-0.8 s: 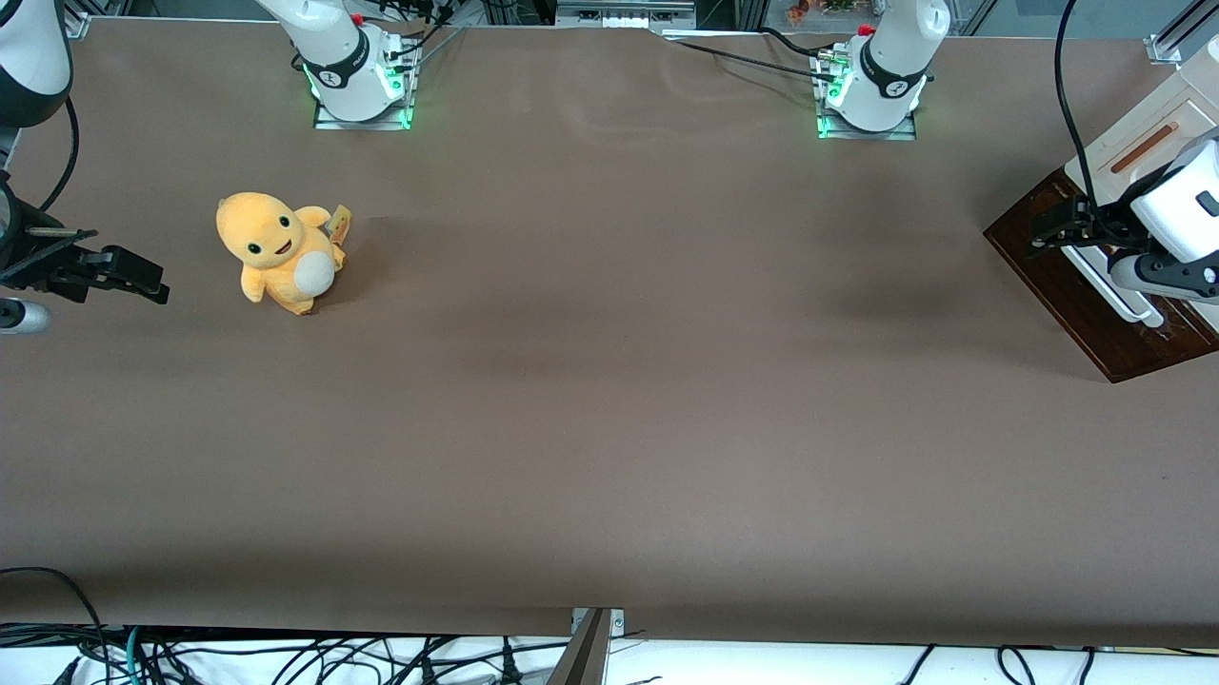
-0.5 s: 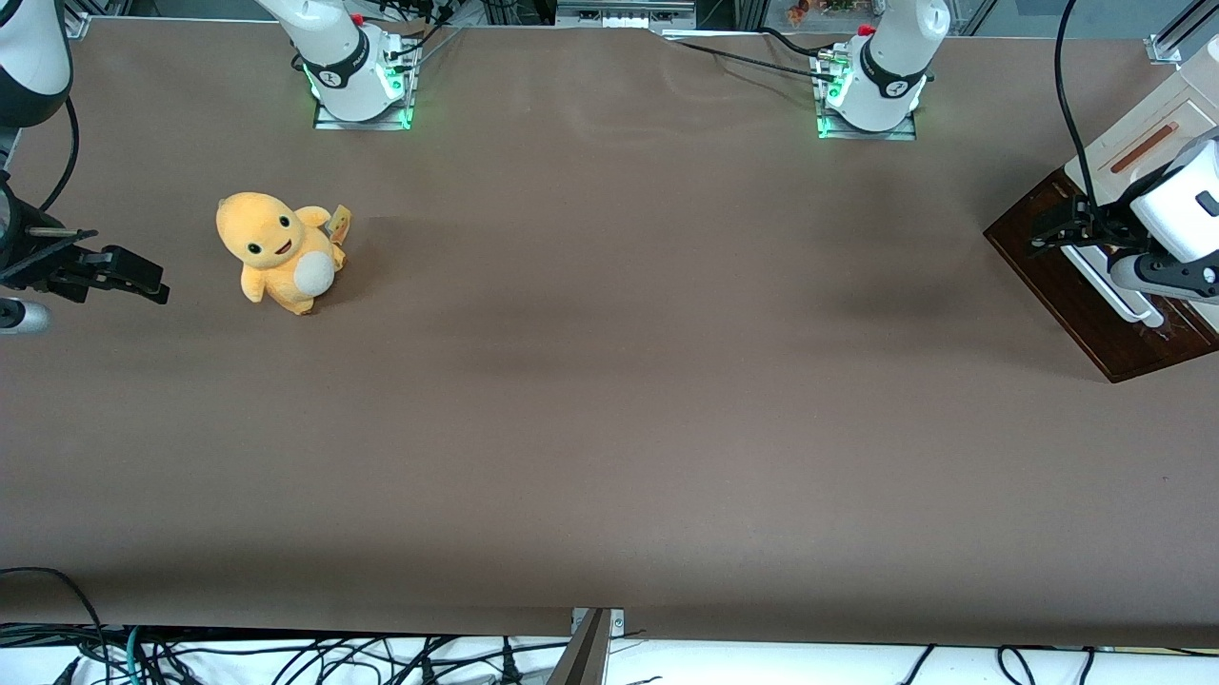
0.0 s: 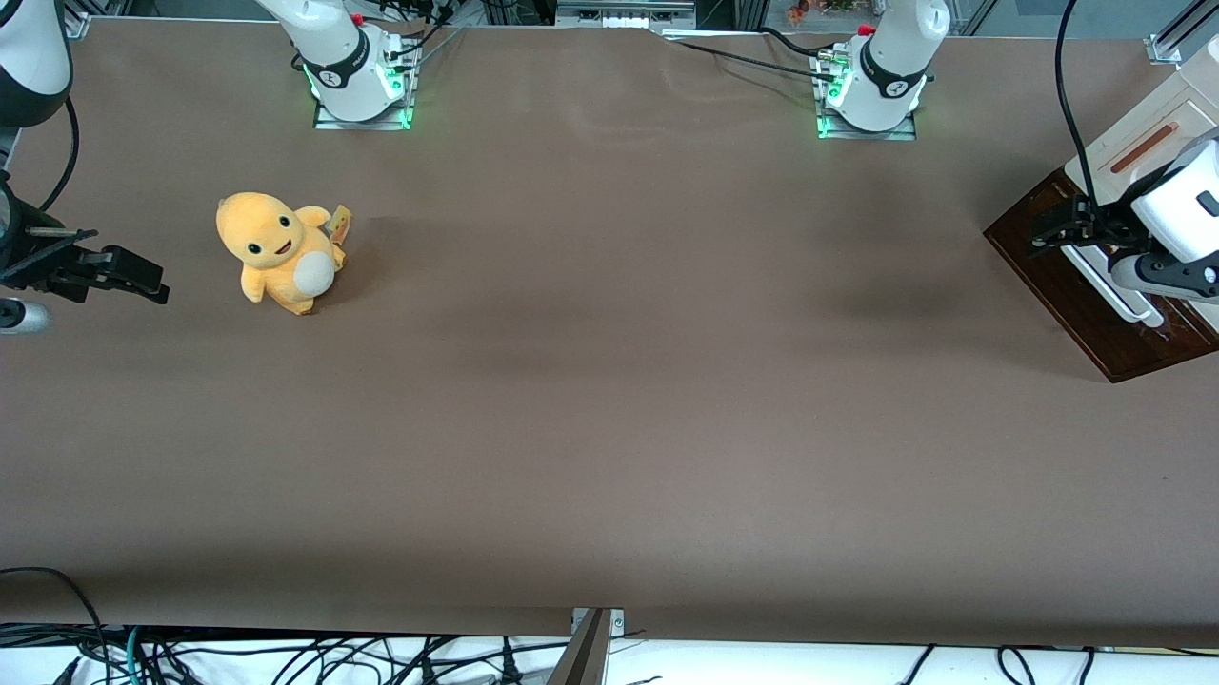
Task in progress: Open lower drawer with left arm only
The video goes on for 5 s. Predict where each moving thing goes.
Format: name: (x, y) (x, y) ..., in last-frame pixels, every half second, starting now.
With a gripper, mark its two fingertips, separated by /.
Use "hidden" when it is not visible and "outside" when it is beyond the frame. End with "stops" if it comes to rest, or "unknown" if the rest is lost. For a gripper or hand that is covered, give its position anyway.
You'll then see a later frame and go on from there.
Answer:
gripper: (1032, 248)/(1109, 262) (1032, 248)/(1109, 262) (1033, 248)/(1109, 262) (1031, 255)/(1104, 261) (1063, 284)/(1130, 270) (1088, 302)/(1150, 279) (1071, 318)/(1127, 288) (1068, 315)/(1120, 280) (1062, 315)/(1111, 278) (1061, 319)/(1107, 280) (1052, 326)/(1095, 286)

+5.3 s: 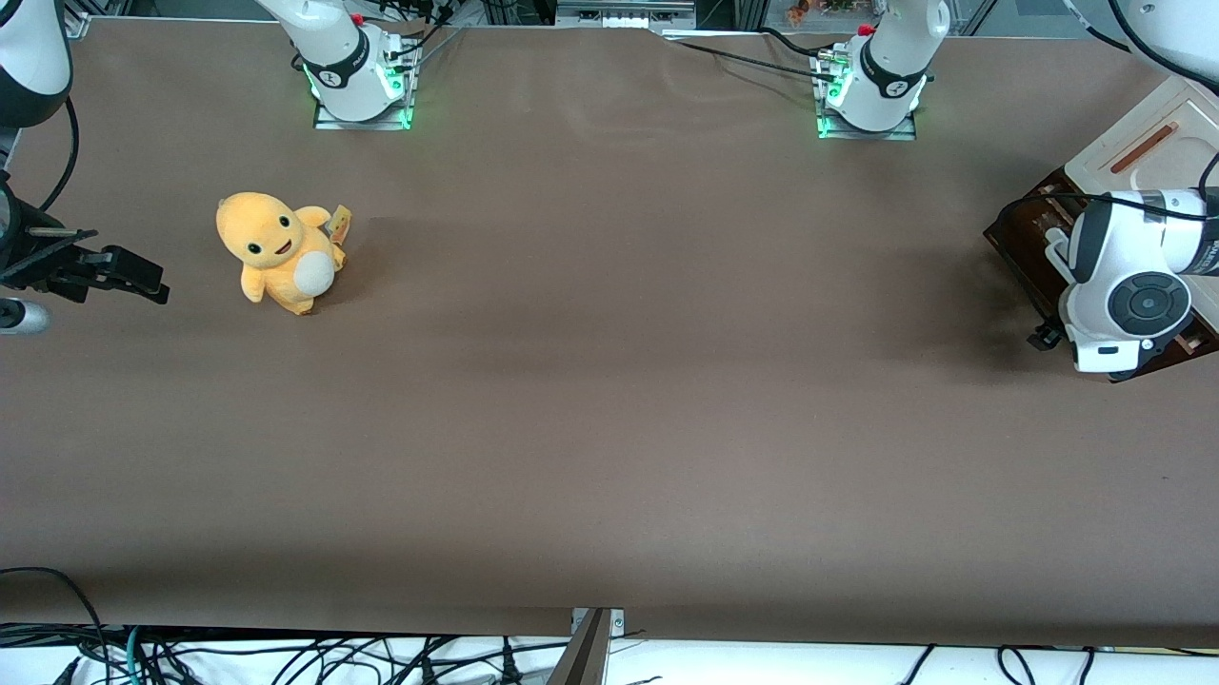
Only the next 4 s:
dark wooden drawer with white handle: (1124, 274) (1113, 276) (1103, 278) stops
gripper: (1042, 331)/(1084, 290) (1031, 337)/(1072, 296) (1021, 343)/(1061, 301) (1017, 348)/(1057, 306) (1031, 351)/(1074, 308) (1004, 362)/(1056, 325) (988, 364)/(1043, 339) (1051, 332)/(1115, 328) (1049, 282)/(1125, 293)

